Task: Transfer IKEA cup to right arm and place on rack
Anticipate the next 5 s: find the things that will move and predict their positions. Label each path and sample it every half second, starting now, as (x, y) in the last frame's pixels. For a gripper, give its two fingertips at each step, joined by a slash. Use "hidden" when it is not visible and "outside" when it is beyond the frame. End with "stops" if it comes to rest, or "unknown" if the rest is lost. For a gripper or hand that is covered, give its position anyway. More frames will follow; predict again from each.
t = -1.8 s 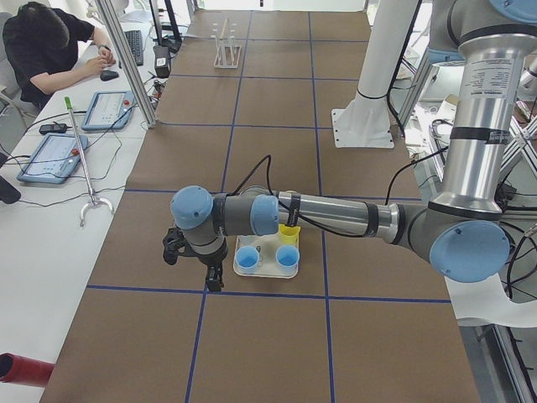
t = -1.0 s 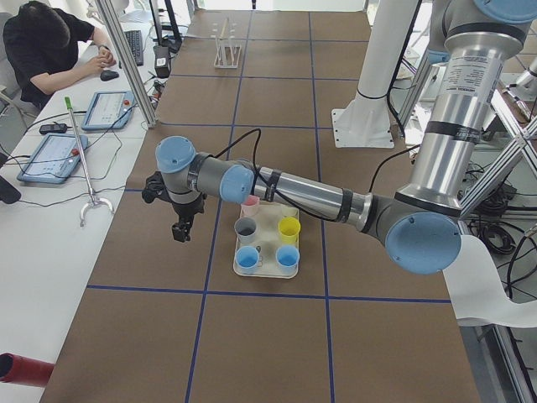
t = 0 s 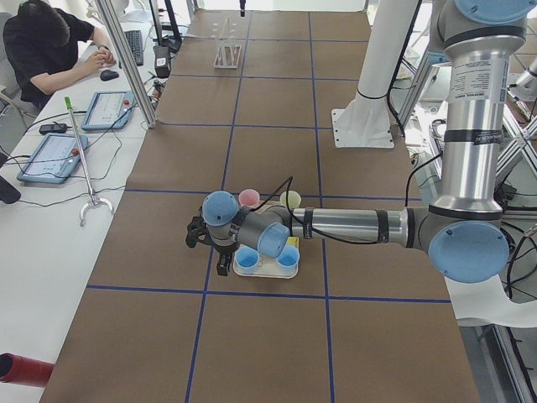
light blue cup: (247, 259) (247, 259) (247, 259) (247, 259) (247, 259) (248, 254) (228, 243) (194, 229) (198, 185) (206, 139) (213, 95)
robot's left gripper: (227, 270)/(233, 243) (237, 272)/(242, 248) (240, 274)/(244, 254) (243, 275)/(248, 257) (246, 271)/(250, 261) (250, 262)/(250, 262) (236, 255)/(236, 255) (197, 237)/(197, 237) (185, 199)/(185, 199) (201, 162)/(201, 162) (218, 106)/(218, 106)
robot's right gripper: (243, 18)/(244, 12) (237, 18)/(238, 13) (233, 22)/(235, 17) (231, 27)/(234, 22) (232, 30)/(234, 26) (232, 31)/(234, 26) (232, 30)/(234, 26) (231, 35)/(233, 29) (230, 57)/(234, 50) (226, 63)/(233, 61) (221, 60)/(229, 63)

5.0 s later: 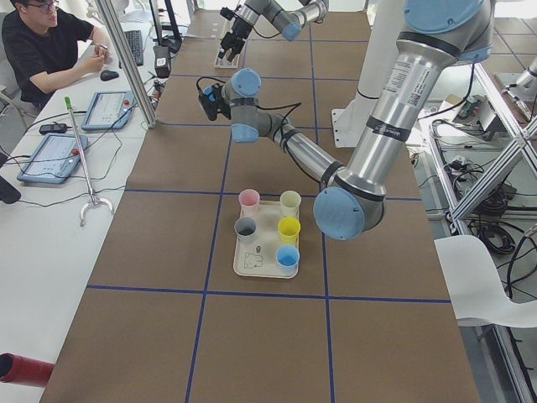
light blue cup: (213, 96) (214, 81) (215, 66) (216, 51) (219, 46) (223, 44) (228, 42) (227, 40) (224, 37) (223, 29) (221, 22)
robot's left gripper: (217, 110)/(217, 110) (222, 81)/(221, 80) (220, 72)/(220, 72) (227, 57)/(226, 57) (229, 53)/(229, 52) (236, 47)/(236, 47) (239, 47)/(239, 46) (242, 52)/(235, 48) (247, 54)/(231, 45) (245, 56)/(231, 43) (232, 67)/(222, 47)
robot's right gripper: (221, 60)/(229, 63) (217, 48)/(226, 58) (216, 39)/(226, 54) (219, 36)/(227, 53) (219, 33)/(227, 51) (219, 34)/(227, 52) (219, 37)/(226, 53) (218, 39)/(224, 52) (212, 32)/(218, 46) (204, 35)/(209, 45) (207, 30)/(211, 33)

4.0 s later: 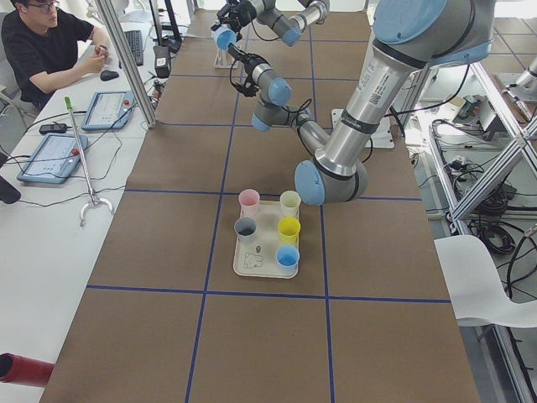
light blue cup: (224, 37) (223, 30) (221, 22) (220, 15) (225, 12) (231, 9) (233, 12) (234, 20) (234, 28) stops
robot's left gripper: (247, 55)/(231, 46) (245, 55)/(231, 43) (233, 66)/(223, 46) (213, 96)/(207, 71) (200, 114)/(196, 88) (199, 121)/(196, 95) (199, 123)/(196, 97) stops
robot's right gripper: (213, 33)/(219, 47) (204, 35)/(209, 45) (206, 31)/(211, 34) (212, 17)/(215, 15) (217, 4)/outside (224, 4)/outside (227, 14)/(230, 6) (225, 20)/(228, 12) stops

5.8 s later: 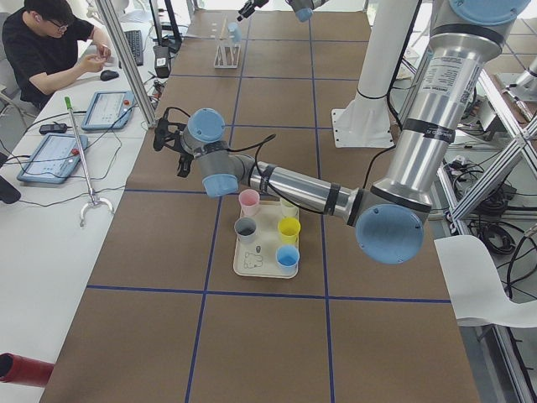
grey cup: (246, 230) (246, 230) (246, 230) (246, 230) (246, 230) (246, 230) (246, 230) (240, 218) (233, 203) (216, 176) (202, 142)
robot's left gripper: (181, 169)/(187, 143) (169, 206)/(179, 184) (203, 231)/(212, 210) (225, 244)/(233, 223) (235, 245)/(242, 226) (241, 243)/(248, 225) (245, 237)/(246, 234) (249, 233)/(249, 233) (247, 214)/(247, 213) (214, 181)/(214, 181) (203, 145)/(203, 145)
robot's right gripper: (238, 21)/(239, 15) (236, 24)/(240, 24) (235, 27)/(240, 32) (236, 30)/(241, 36) (235, 30)/(241, 36) (235, 30)/(240, 36) (235, 30)/(240, 36) (234, 30)/(240, 36) (234, 29)/(240, 36) (236, 33)/(241, 40) (237, 41)/(242, 51)

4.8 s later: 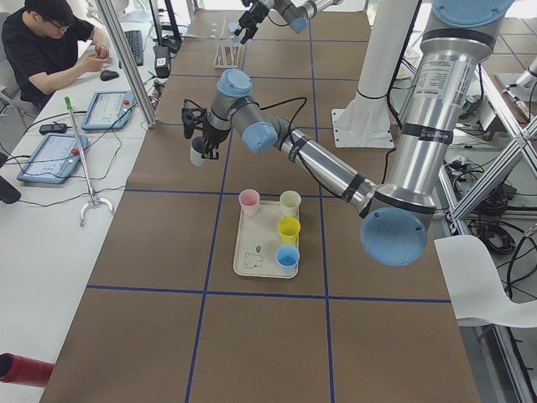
grey cup: (200, 152) (206, 125) (212, 97) (217, 74) (222, 67) (227, 61) (230, 59) (232, 58) (233, 57) (233, 57) (230, 53)
robot's left gripper: (204, 156)/(204, 156) (205, 129)/(205, 129) (214, 107)/(214, 106) (227, 83)/(227, 83) (231, 75)/(231, 75) (236, 69)/(236, 69) (238, 68)/(238, 68) (242, 66)/(241, 66) (242, 65)/(242, 65) (244, 68)/(239, 64) (250, 74)/(236, 62)
robot's right gripper: (236, 37)/(242, 46) (240, 47)/(245, 59) (241, 45)/(247, 60) (234, 44)/(241, 61) (225, 44)/(233, 63) (223, 46)/(231, 64) (223, 47)/(231, 65) (223, 48)/(231, 66) (223, 50)/(230, 66) (222, 52)/(228, 65) (217, 47)/(223, 60)

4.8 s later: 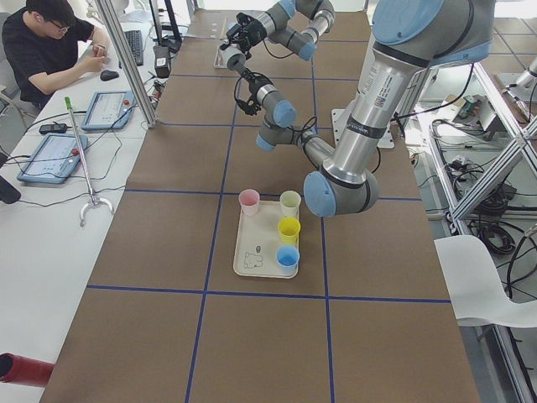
grey cup: (232, 57) (225, 45) (218, 33) (221, 23) (227, 15) (231, 23) (233, 27) stops
robot's left gripper: (248, 72)/(237, 63) (249, 74)/(237, 61) (247, 77)/(237, 61) (245, 75)/(238, 53) (245, 73)/(239, 49) (245, 75)/(239, 51) stops
robot's right gripper: (221, 51)/(227, 64) (207, 35)/(213, 48) (205, 25)/(209, 33) (215, 23)/(218, 22) (220, 15)/(223, 9) (224, 23)/(226, 16) stops

